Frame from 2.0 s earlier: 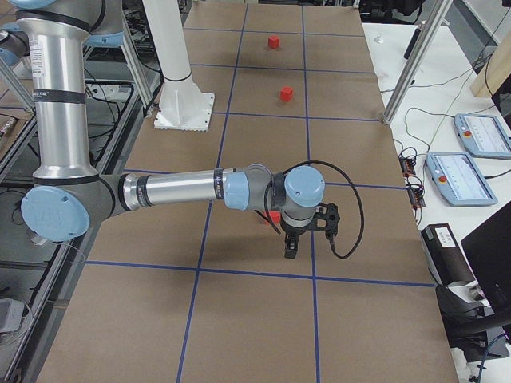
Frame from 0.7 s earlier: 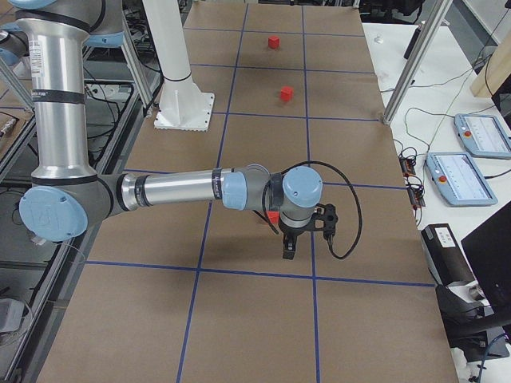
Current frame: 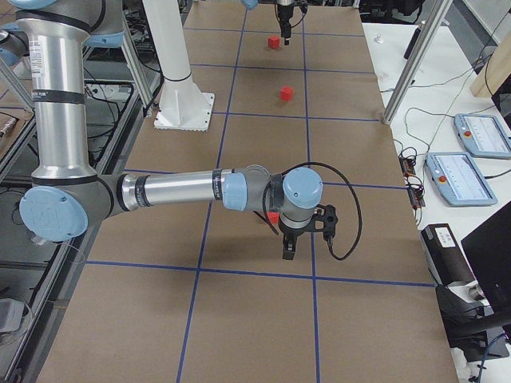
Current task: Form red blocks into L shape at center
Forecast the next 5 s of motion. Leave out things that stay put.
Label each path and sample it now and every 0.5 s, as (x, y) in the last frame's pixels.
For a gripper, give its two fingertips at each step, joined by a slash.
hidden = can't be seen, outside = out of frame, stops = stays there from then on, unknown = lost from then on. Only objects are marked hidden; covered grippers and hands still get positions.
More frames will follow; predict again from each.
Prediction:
robot's left gripper: (283, 37)/(286, 45) (283, 64)/(292, 72) (283, 77)/(294, 85) (280, 83)/(291, 91) (280, 85)/(292, 93) (283, 87)/(295, 95) (283, 88)/(295, 96) (283, 88)/(295, 96) stops

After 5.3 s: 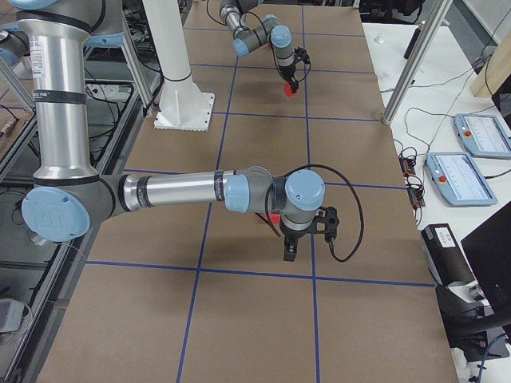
red block: (289, 89) (295, 103) (298, 108) (300, 112) stops
robot's left gripper: (290, 87)/(294, 93) (296, 99)/(297, 106) (301, 107)/(301, 114) (303, 108)/(303, 115) (303, 108)/(303, 116) (302, 109)/(302, 116) (302, 109)/(302, 116) (302, 109)/(302, 117) (304, 103)/(305, 115) (310, 90)/(312, 101) (314, 62)/(316, 72)
robot's right gripper: (290, 226)/(288, 254) (291, 225)/(289, 253) (291, 225)/(289, 254) (291, 226)/(289, 254) (291, 227)/(289, 255) (292, 227)/(289, 255) (292, 227)/(289, 255) (292, 226)/(290, 255) (299, 212)/(299, 240) (304, 190)/(308, 216) (293, 177)/(299, 200)

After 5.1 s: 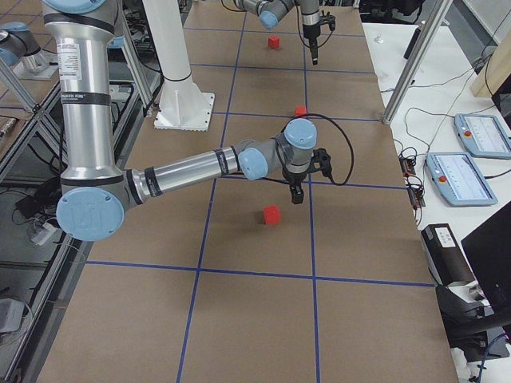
red block: (271, 215) (271, 215) (271, 215) (271, 215) (271, 216) (272, 214) (277, 202) (282, 190) (289, 147) (286, 120) (277, 105)
robot's left gripper: (313, 56)/(315, 65) (313, 47)/(314, 57) (313, 48)/(313, 57) (313, 48)/(313, 58) (313, 49)/(313, 59) (312, 50)/(313, 60) (312, 50)/(313, 60) (315, 46)/(316, 56) (315, 35)/(314, 45) (314, 30)/(313, 39) (313, 30)/(312, 39)
robot's right gripper: (289, 178)/(295, 201) (275, 187)/(282, 208) (270, 195)/(277, 215) (265, 200)/(272, 220) (264, 205)/(270, 225) (267, 206)/(273, 225) (270, 209)/(273, 220) (280, 186)/(285, 196) (293, 140)/(297, 150) (282, 108)/(285, 117) (276, 102)/(278, 109)

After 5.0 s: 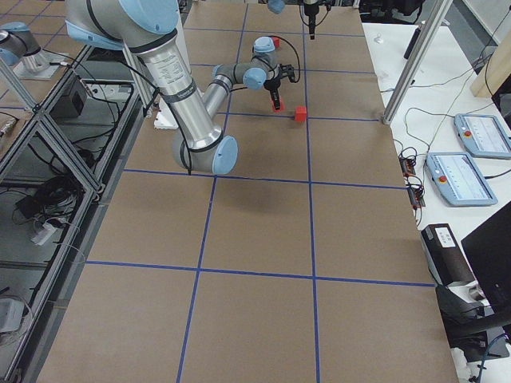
red block: (277, 105) (282, 108) (287, 111) (289, 112) (290, 112) (291, 112) (292, 112) stops
robot's right gripper: (276, 102)/(278, 109) (281, 104)/(282, 111) (286, 109)/(287, 116) (287, 110)/(288, 117) (289, 110)/(290, 117) (290, 109)/(291, 116) (291, 109)/(292, 116) (292, 110)/(293, 117) (293, 111)/(294, 118) (294, 107)/(295, 118) (299, 102)/(300, 114)

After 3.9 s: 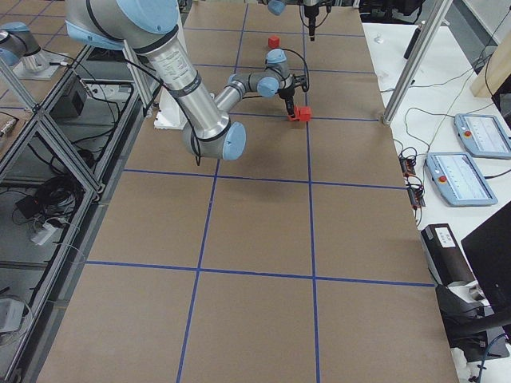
robot's left gripper: (313, 32)/(312, 41) (313, 32)/(312, 41) (313, 31)/(312, 40) (304, 27)/(301, 36) (285, 21)/(285, 29) (278, 21)/(284, 28) (280, 25)/(288, 31) (278, 31)/(285, 37) (275, 33)/(282, 39) (272, 35)/(279, 42) (270, 38)/(276, 45)
robot's right gripper: (293, 111)/(294, 118) (294, 108)/(295, 118) (298, 103)/(299, 116) (303, 102)/(304, 116) (307, 118)/(311, 133) (308, 140)/(315, 157) (308, 147)/(316, 164) stops

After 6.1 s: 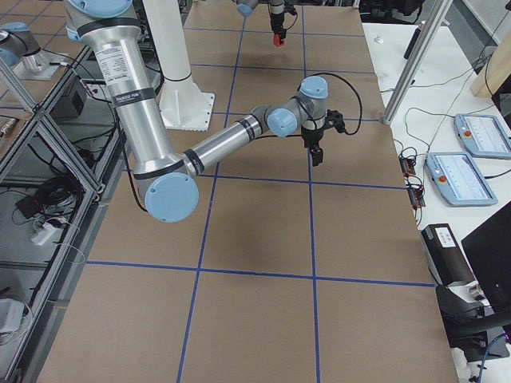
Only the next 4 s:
red block: (279, 40) (292, 54) (304, 68) (306, 75) (308, 82) (309, 88) (311, 92) hidden hidden
robot's left gripper: (276, 40)/(280, 44) (293, 49)/(299, 53) (301, 69)/(309, 72) (302, 77)/(311, 78) (299, 85)/(309, 86) (303, 92)/(313, 92) (305, 97)/(315, 96) (303, 100)/(313, 99) (301, 104)/(311, 103)
robot's right gripper: (307, 148)/(315, 165) (307, 151)/(314, 168) (305, 156)/(311, 174) (296, 160)/(301, 179) (291, 157)/(297, 176) stops

